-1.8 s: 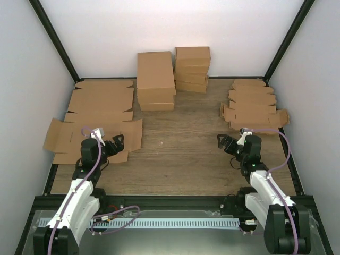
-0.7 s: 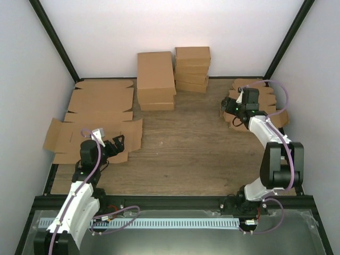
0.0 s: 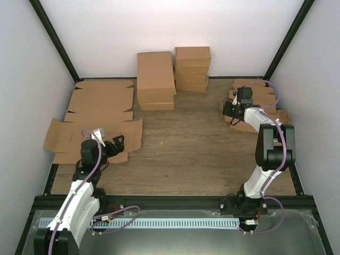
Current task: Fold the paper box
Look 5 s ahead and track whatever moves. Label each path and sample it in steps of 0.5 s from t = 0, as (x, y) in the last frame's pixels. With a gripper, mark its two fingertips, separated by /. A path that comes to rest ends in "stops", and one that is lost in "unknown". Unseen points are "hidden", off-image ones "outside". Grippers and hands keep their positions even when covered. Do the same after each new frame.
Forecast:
flat brown cardboard box blank: (254, 107) (254, 107) (253, 106) (257, 99) (250, 85) (218, 92) (207, 97) (216, 115) (214, 147) stops
robot's left gripper: (108, 141)/(123, 136) (108, 141)/(123, 136) (108, 141)/(123, 136) (108, 141)/(123, 136) (108, 141)/(123, 136) (108, 141)/(123, 136) (108, 141)/(122, 136) (107, 141)/(122, 136) (111, 143)/(124, 136) (147, 149)/(159, 145) (174, 160)/(185, 158)
robot's right gripper: (224, 109)/(232, 111) (224, 108)/(231, 110) (227, 110)/(230, 111) (237, 102)/(238, 102) (253, 82)/(253, 82) (207, 94)/(207, 94) (213, 102)/(214, 102) (208, 105)/(209, 105) (171, 141)/(188, 134) (190, 148)/(206, 149) (196, 145)/(212, 148)

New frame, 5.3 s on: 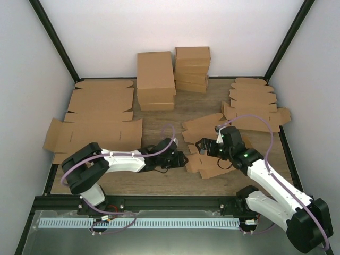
flat brown cardboard box blank: (214, 147) (216, 147) (207, 151) (196, 156) (190, 161) (192, 166) stops
robot's left gripper: (180, 162)/(188, 160) (189, 162)/(189, 162) (173, 153)/(173, 153) (161, 151)/(161, 151) (157, 150)/(157, 150) (166, 151)/(166, 151) (160, 134)/(173, 150) (143, 132)/(161, 140) (136, 151)/(154, 152) (136, 173)/(150, 167) (147, 184)/(158, 178)
robot's right gripper: (196, 144)/(213, 147) (197, 143)/(213, 146) (194, 145)/(210, 147) (182, 131)/(196, 129) (185, 132)/(200, 127) (186, 124)/(201, 118) (177, 114)/(192, 108) (152, 120)/(165, 104) (152, 119)/(165, 101) (152, 115)/(166, 98) (168, 121)/(183, 107)

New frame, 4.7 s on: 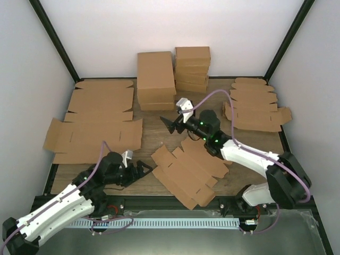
flat brown cardboard box blank: (192, 169) (192, 169) (192, 169) (191, 168) (188, 167) (185, 166) (183, 164) (184, 161) (184, 159) stops
robot's left gripper: (140, 177)/(152, 170) (149, 185)/(156, 179) (155, 183)/(160, 177) (157, 177)/(160, 174) (149, 152)/(149, 152) (149, 154)/(149, 154) (150, 148)/(150, 148) (145, 135)/(162, 136) (142, 162)/(154, 159) (149, 165)/(157, 161) (154, 162)/(156, 161)
robot's right gripper: (161, 117)/(176, 101) (171, 127)/(186, 114) (174, 132)/(188, 120) (174, 134)/(188, 121) (173, 133)/(188, 123) (184, 128)/(199, 124) (190, 132)/(203, 131) (190, 143)/(203, 144) (190, 144)/(203, 145) (190, 153)/(200, 155) (194, 158)/(196, 159)

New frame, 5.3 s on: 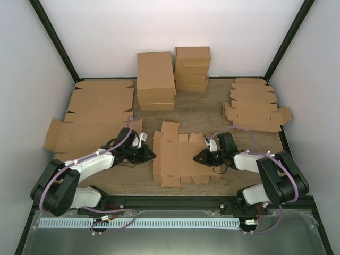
flat brown cardboard box blank: (184, 156) (180, 147) (178, 144) (178, 143) (180, 143) (182, 153) (180, 158) (179, 161) (180, 165) (184, 172) (186, 175)
robot's left gripper: (155, 156)/(155, 156) (154, 142)/(154, 142) (157, 140)/(157, 140) (154, 141)/(154, 141) (158, 138)/(158, 138) (164, 140)/(164, 140) (166, 139)/(166, 139) (169, 143)/(169, 143) (172, 147)/(172, 147) (173, 150)/(173, 151) (174, 152)/(174, 152)
robot's right gripper: (194, 158)/(196, 159) (192, 143)/(202, 144) (201, 136)/(218, 138) (204, 140)/(220, 145) (199, 132)/(214, 134) (195, 128)/(209, 126) (196, 128)/(208, 128) (199, 128)/(209, 132) (197, 139)/(202, 146) (189, 137)/(192, 143) (184, 138)/(187, 143)

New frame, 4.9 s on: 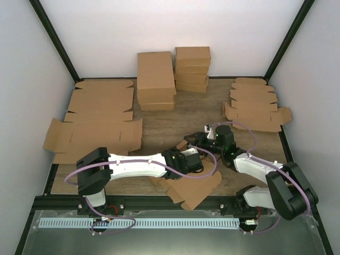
flat brown cardboard box blank: (186, 176) (186, 172) (186, 169) (186, 165) (185, 165) (184, 166) (183, 166) (174, 156) (164, 147) (161, 143) (161, 142)
robot's left gripper: (174, 152)/(174, 152) (175, 152)/(176, 154) (172, 142)/(185, 155) (168, 146)/(180, 156) (169, 149)/(179, 157) (170, 151)/(178, 157) (168, 151)/(175, 156) (157, 144)/(164, 149) (148, 136)/(156, 139) (145, 133)/(152, 136) (144, 133)/(152, 136)
robot's right gripper: (184, 138)/(187, 143) (184, 142)/(185, 143) (184, 141)/(184, 141) (184, 141)/(184, 141) (184, 141)/(184, 141) (184, 141)/(184, 141) (184, 143)/(188, 146) (177, 134)/(185, 132) (164, 135)/(175, 124) (155, 133)/(166, 119) (149, 129)/(160, 114)

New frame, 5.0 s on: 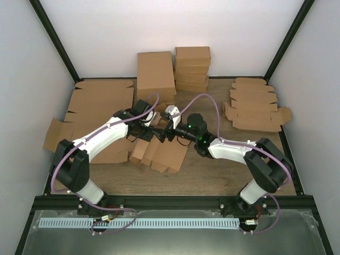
flat brown cardboard box blank: (161, 142) (161, 139) (161, 139) (165, 136) (165, 137) (163, 139) (160, 140) (158, 141) (161, 145) (166, 153) (164, 156)
robot's left gripper: (144, 133)/(152, 136) (144, 130)/(151, 133) (143, 130)/(151, 133) (149, 127)/(156, 129) (148, 128)/(155, 131) (147, 129)/(154, 131) (135, 133)/(143, 135) (137, 133)/(144, 135) (142, 136)/(150, 138) (149, 142)/(156, 145) (151, 144)/(158, 148)
robot's right gripper: (149, 129)/(160, 114) (149, 128)/(160, 112) (148, 131)/(158, 115) (147, 127)/(158, 111) (148, 122)/(160, 107) (147, 121)/(159, 105) (144, 117)/(156, 102) (146, 122)/(158, 106) (161, 127)/(173, 113) (178, 122)/(189, 113) (176, 123)/(183, 115)

